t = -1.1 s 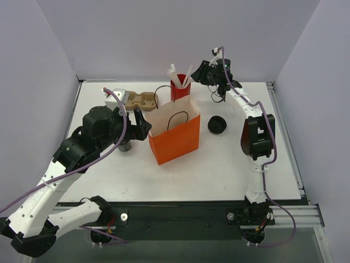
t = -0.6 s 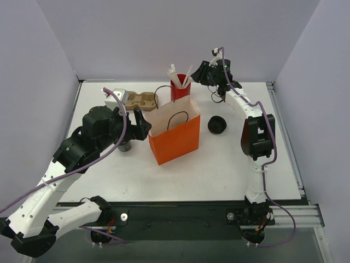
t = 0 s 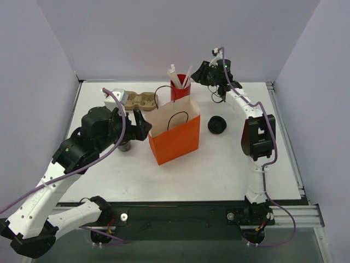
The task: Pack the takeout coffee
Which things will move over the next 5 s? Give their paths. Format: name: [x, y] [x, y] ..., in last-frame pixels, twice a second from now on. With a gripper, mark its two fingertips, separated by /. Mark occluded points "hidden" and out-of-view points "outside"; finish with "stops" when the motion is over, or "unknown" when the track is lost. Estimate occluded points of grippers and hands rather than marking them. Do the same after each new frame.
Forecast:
white wrapped straw: [185, 88] [185, 88] [185, 88] [185, 88] [188, 84] [192, 71] [186, 67] [182, 78] [180, 97] hidden hidden
robot's left gripper: [131, 122]/[151, 125] [130, 123]/[150, 126] [130, 123]/[150, 126] [130, 123]/[150, 126] [130, 124]/[150, 127] [127, 129]/[147, 132] [119, 130]/[140, 134] [113, 127]/[134, 132] [108, 132]/[129, 137] [104, 137]/[125, 142] [102, 137]/[122, 144]
robot's right gripper: [192, 76]/[194, 76] [191, 77]/[194, 78] [191, 73]/[194, 74] [192, 78]/[194, 78] [194, 71]/[194, 71] [197, 55]/[197, 55] [194, 45]/[194, 45] [208, 67]/[208, 67] [173, 85]/[173, 85] [153, 105]/[168, 96] [212, 130]/[233, 128]

